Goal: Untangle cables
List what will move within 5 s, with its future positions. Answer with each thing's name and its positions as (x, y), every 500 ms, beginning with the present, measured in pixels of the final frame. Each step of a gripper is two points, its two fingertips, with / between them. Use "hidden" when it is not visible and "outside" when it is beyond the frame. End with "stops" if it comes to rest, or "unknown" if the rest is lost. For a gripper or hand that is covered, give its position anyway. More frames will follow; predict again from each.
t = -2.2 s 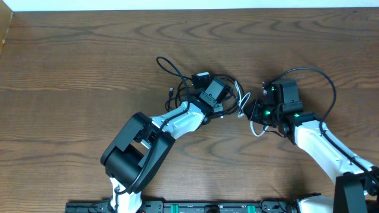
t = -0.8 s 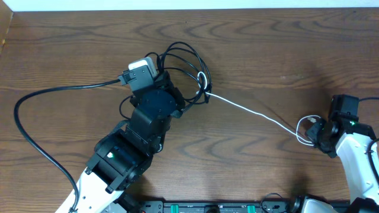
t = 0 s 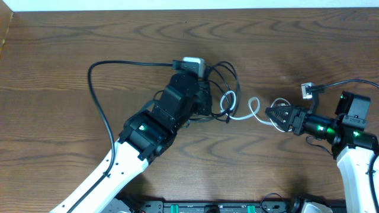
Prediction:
black cable bundle: (205, 96) (216, 97) (217, 98) (221, 101) (220, 101) (216, 102) (220, 107) (231, 112) (225, 100) (223, 95) (224, 93)
white cable: (255, 111) (256, 109) (256, 110) (258, 114) (257, 114) (255, 116) (256, 121) (259, 125) (255, 111) (254, 107) (252, 107)
robot's left gripper: (207, 83)/(208, 83) (216, 83)/(217, 83) (218, 84)/(219, 85) (222, 87)/(223, 88) (222, 89)/(223, 89) (208, 85)/(210, 86) (221, 95)/(223, 96) (235, 101)/(236, 102) (222, 84)/(223, 84) stops
robot's right gripper: (267, 110)/(274, 110) (247, 122)/(251, 118) (247, 119)/(252, 117) (247, 116)/(251, 115) (241, 115)/(241, 115) (242, 117)/(242, 117) (247, 101)/(247, 101) (243, 107)/(250, 102) (254, 120)/(262, 123) (266, 110)/(272, 121) (259, 104)/(263, 114)

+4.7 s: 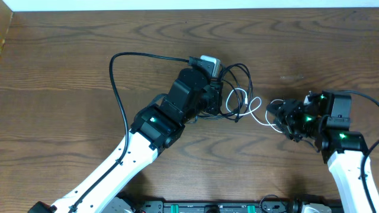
black cable bundle: (223, 95) (224, 92) (207, 81) (176, 67) (192, 93) (204, 107) (207, 110) stops
white cable: (253, 108) (251, 106) (259, 109) (275, 118) (276, 117) (279, 118) (278, 118) (278, 118) (278, 118) (278, 118) (277, 111)
robot's left gripper: (221, 84)/(222, 84) (222, 85)/(223, 85) (199, 63)/(201, 63) (164, 54)/(165, 54) (196, 80)/(197, 80) (203, 100)/(215, 99) (197, 101)/(222, 99) (197, 101)/(222, 98) (197, 101)/(222, 98) (196, 100)/(222, 99) (173, 82)/(204, 82)
robot's right gripper: (268, 106)/(273, 118) (252, 103)/(255, 108) (263, 125)/(263, 125) (284, 124)/(284, 124) (283, 122)/(284, 122) (276, 116)/(299, 130) (285, 121)/(310, 138) (282, 121)/(306, 138) (280, 119)/(304, 135) (279, 119)/(300, 134) (290, 119)/(291, 120)

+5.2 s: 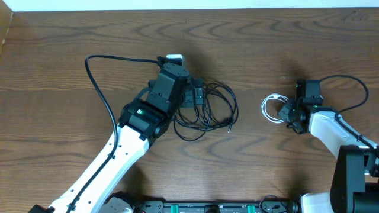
white cable: (276, 108) (275, 102) (283, 96) (282, 91) (282, 88) (281, 86) (270, 72) (267, 77) (265, 82) (263, 85) (263, 86)
robot's right gripper: (287, 116)/(287, 116) (288, 103)/(288, 103) (290, 92)/(290, 92) (288, 75)/(288, 75) (279, 75)/(279, 75) (277, 71)/(277, 71) (272, 61)/(272, 61) (270, 79)/(270, 79) (269, 87)/(281, 93) (264, 90)/(286, 101) (277, 96)/(277, 96)

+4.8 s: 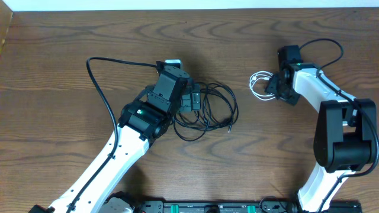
white cable: (263, 85) (264, 87) (278, 88) (294, 89) (339, 75) (366, 84) (354, 71) (348, 73) (343, 71) (356, 77) (365, 82)
robot's right gripper: (274, 92)/(285, 98) (276, 96)/(276, 96) (274, 103)/(274, 103) (297, 84)/(297, 84) (362, 65)/(362, 65) outside (360, 58)/(360, 58) (371, 75)/(371, 75) (371, 74)/(371, 74) outside outside

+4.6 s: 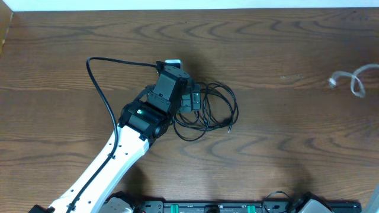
white cable: (359, 79) (366, 83) (373, 86) (364, 85) (356, 85) (347, 92) (339, 106) stops
robot's right gripper: outside outside outside outside (363, 37)/(363, 37) outside (355, 101)/(367, 117) (316, 82)/(334, 105) (260, 82)/(282, 95) (225, 98)/(247, 107) (227, 107)/(235, 109)

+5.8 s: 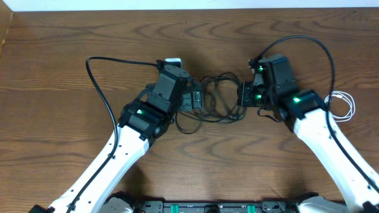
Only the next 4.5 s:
robot's left gripper: (166, 88)/(197, 88) (167, 87)/(198, 87) (167, 87)/(198, 86) (164, 94)/(195, 92) (166, 104)/(193, 94) (167, 106)/(194, 94) (167, 106)/(194, 94) (170, 107)/(198, 96) (184, 100)/(213, 97) (201, 100)/(214, 98)
robot's right gripper: (238, 91)/(238, 91) (241, 99)/(241, 99) (239, 102)/(239, 102) (239, 103)/(239, 103) (228, 99)/(228, 99) (223, 102)/(223, 102) (222, 102)/(222, 102) (220, 100)/(220, 100) (217, 99)/(217, 99) (217, 99)/(217, 99)

